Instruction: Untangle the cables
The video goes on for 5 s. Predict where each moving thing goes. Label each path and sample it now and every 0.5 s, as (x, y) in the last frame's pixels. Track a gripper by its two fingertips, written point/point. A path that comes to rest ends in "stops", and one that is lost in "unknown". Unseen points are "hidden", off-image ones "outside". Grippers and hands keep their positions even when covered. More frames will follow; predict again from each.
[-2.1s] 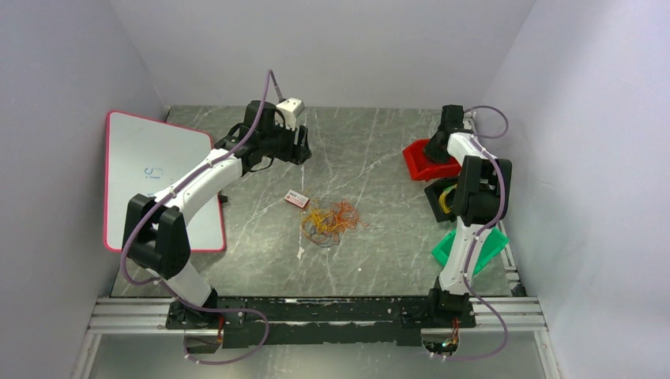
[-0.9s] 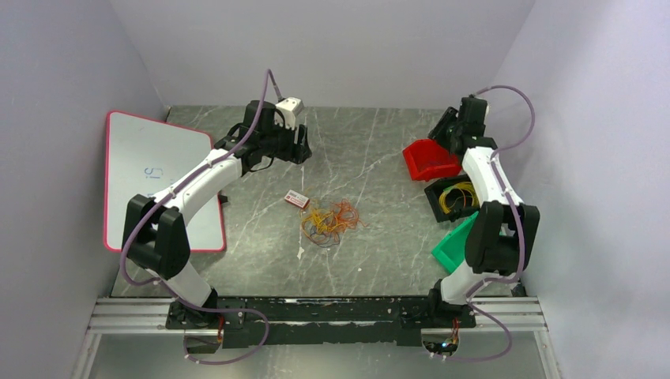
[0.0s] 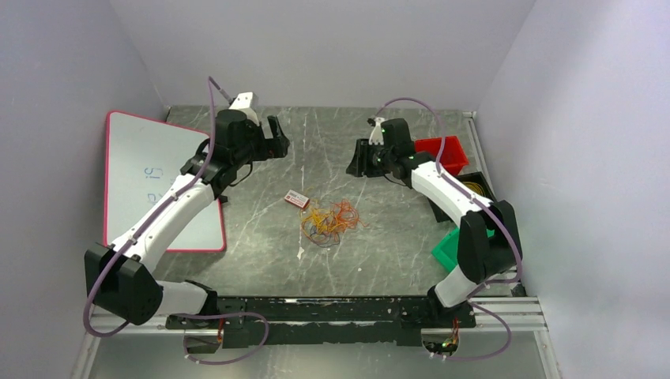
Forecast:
thin purple cable: (325, 232) (325, 232) (325, 232) (325, 232) (326, 217) (327, 199) (329, 181) (337, 165) (341, 157) stops
robot's left gripper: (259, 144)/(288, 141) (259, 148)/(287, 146) (268, 145)/(294, 145) (272, 147)/(297, 148) (273, 152)/(298, 153) (279, 148)/(302, 154) (287, 149)/(306, 160) (306, 157)/(324, 170) (312, 163)/(329, 177) (313, 161)/(330, 178) (319, 158)/(331, 170)
robot's right gripper: (347, 171)/(357, 171) (330, 200)/(338, 198) (332, 223)/(339, 221) (322, 227)/(329, 225) (329, 221)/(329, 221) (325, 182)/(325, 182) (332, 146)/(332, 146) (346, 123)/(346, 123) (349, 107)/(349, 107) stops

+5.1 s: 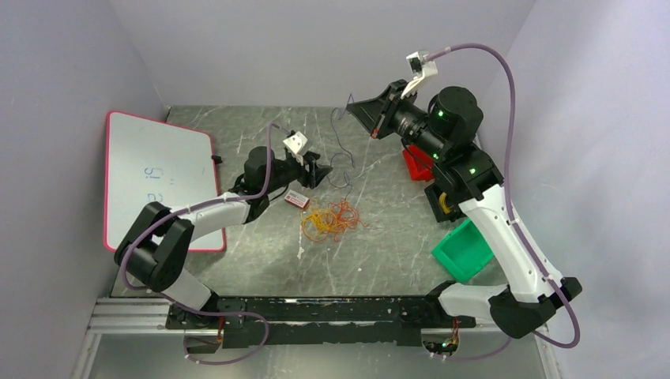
thin purple cable: (341, 156) (341, 157) (330, 158) (329, 161) (328, 169) (328, 173) (328, 173) (335, 157) (413, 123) (440, 129) (440, 142)
robot's left gripper: (322, 157)/(333, 169) (333, 165)/(334, 166) (321, 149)/(321, 150) (318, 145)/(319, 145) (321, 154)/(321, 155) (321, 155)/(322, 156) (322, 156)/(322, 157) (317, 146)/(327, 162) (314, 135)/(329, 149) (298, 130)/(318, 141) (283, 129)/(304, 137)
robot's right gripper: (349, 105)/(349, 105) (352, 108)/(352, 108) (371, 132)/(377, 132) (346, 141)/(359, 134) (336, 152)/(348, 139) (327, 161)/(338, 152) (329, 157)/(332, 156) (345, 141)/(345, 141) (428, 116)/(428, 116) (451, 120)/(451, 120) (446, 127)/(446, 127)

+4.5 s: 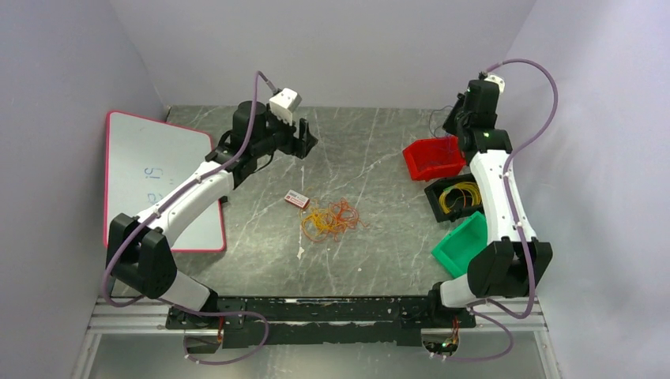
thin purple cable: (442, 130) (440, 143) (437, 155) (434, 161) stops
robot's left gripper: (297, 129)/(317, 140) (283, 129)/(304, 137) (281, 130)/(302, 138) (280, 131)/(302, 138) (280, 131)/(302, 139) (280, 131)/(302, 139) (280, 131)/(302, 139) (279, 131)/(300, 138) (275, 138)/(298, 144) (273, 168)/(297, 171) (280, 174)/(303, 176)
robot's right gripper: (452, 120)/(452, 120) (445, 128)/(445, 128) (444, 136)/(444, 136) (437, 154)/(437, 154) (435, 156)/(435, 156) (435, 156)/(437, 157) (436, 147)/(444, 151) (438, 128)/(451, 132) (372, 156)/(384, 156) (343, 180)/(354, 178) (337, 195)/(345, 193)

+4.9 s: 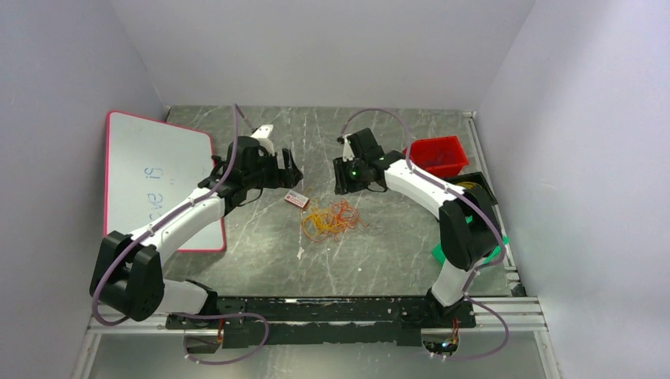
thin orange cable: (341, 218) (342, 215) (341, 206) (335, 169) (329, 133) (326, 108) (335, 115) (341, 122) stops
loose yellow cable bundle: (323, 222) (324, 221) (325, 220) (327, 216) (329, 211) stops
robot's left gripper: (280, 174)/(303, 175) (284, 175)/(307, 177) (289, 168)/(310, 175) (296, 162)/(315, 174) (301, 160)/(319, 173) (310, 149)/(327, 163) (306, 155)/(322, 169) (308, 146)/(323, 163) (325, 139)/(336, 157) (340, 145)/(350, 158) (343, 152)/(349, 158)
robot's right gripper: (336, 192)/(344, 190) (342, 202)/(344, 201) (338, 171)/(338, 171) (335, 128)/(335, 128) (339, 92)/(339, 92) (338, 79)/(338, 79) (349, 89)/(349, 89) (355, 98)/(355, 98) (355, 105)/(355, 105) stops

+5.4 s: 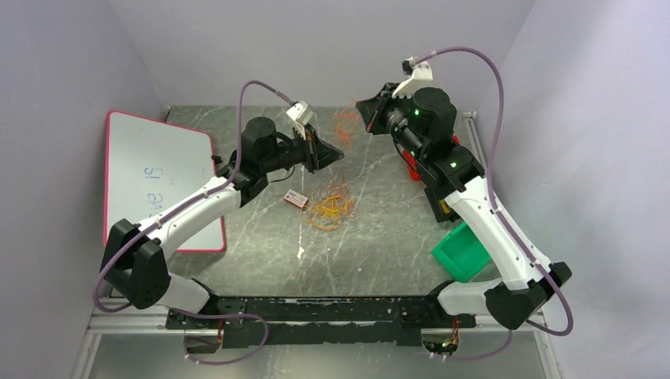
thin orange cable: (347, 127) (347, 121) (335, 120) (340, 126) (343, 130) (392, 146) (427, 164) hidden (485, 176) (496, 153) (508, 134)
robot's left gripper: (344, 155)/(344, 155) (315, 144)/(315, 144) (268, 134)/(269, 134) (241, 133)/(242, 133) (256, 133)/(257, 133) (298, 149)/(307, 155) (303, 142)/(314, 151) (303, 143)/(315, 151) (313, 144)/(324, 153) (378, 170)/(389, 185) (436, 200)/(446, 220)
robot's right gripper: (359, 103)/(359, 103) (375, 100)/(375, 100) (386, 105)/(386, 105) (408, 111)/(408, 111) (402, 114)/(402, 114) (427, 117)/(427, 117) (466, 134)/(466, 134) (480, 154)/(480, 154) (508, 162)/(508, 162) (546, 133)/(546, 133) (575, 104)/(575, 104)

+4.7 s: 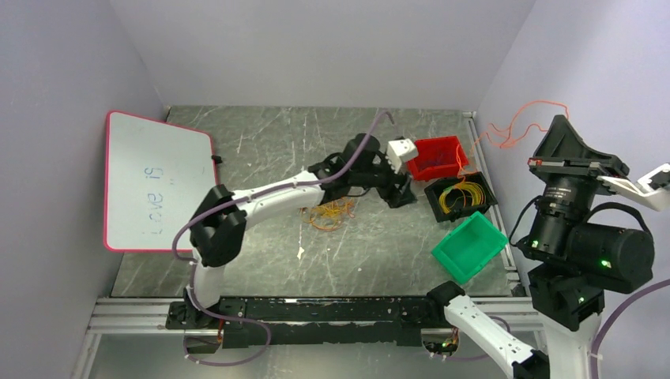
thin purple cable: (433, 161) (433, 161) (433, 161) (433, 161) (432, 158) (430, 154) (427, 149) (424, 143) stops
thin orange cable: (507, 133) (509, 134) (511, 135) (508, 129) (500, 128) (491, 128) (484, 129) (479, 130) (494, 115) (472, 148) (444, 174)
red bin: (436, 158) (436, 158) (436, 158) (435, 158) (433, 154) (431, 151) (428, 147) (424, 141) stops
black bin with yellow coil: (461, 196) (461, 196) (461, 196) (460, 195) (457, 188) (455, 180) (450, 174) (445, 169) stops
green bin: (470, 247) (470, 247) (470, 247) (470, 246) (466, 235) (463, 225) (457, 216) (448, 209) stops
robot's left gripper: (408, 184)/(418, 202) (450, 213)/(460, 236) (447, 222)/(459, 246) (444, 227)/(453, 243) (445, 218)/(450, 225) (441, 214)/(444, 216) (435, 206)/(438, 209) (413, 194)/(428, 208) (411, 181)/(430, 201) (350, 176)/(373, 191) (302, 143)/(329, 153)
robot's right gripper: (561, 114)/(561, 114) (575, 100)/(575, 100) (570, 100)/(570, 100) (564, 99)/(564, 99) (548, 98)/(548, 98) (534, 98)/(534, 98) (527, 98)/(527, 98) (522, 94)/(522, 94) (549, 76)/(549, 76) (514, 111)/(514, 111) (489, 155)/(489, 155)

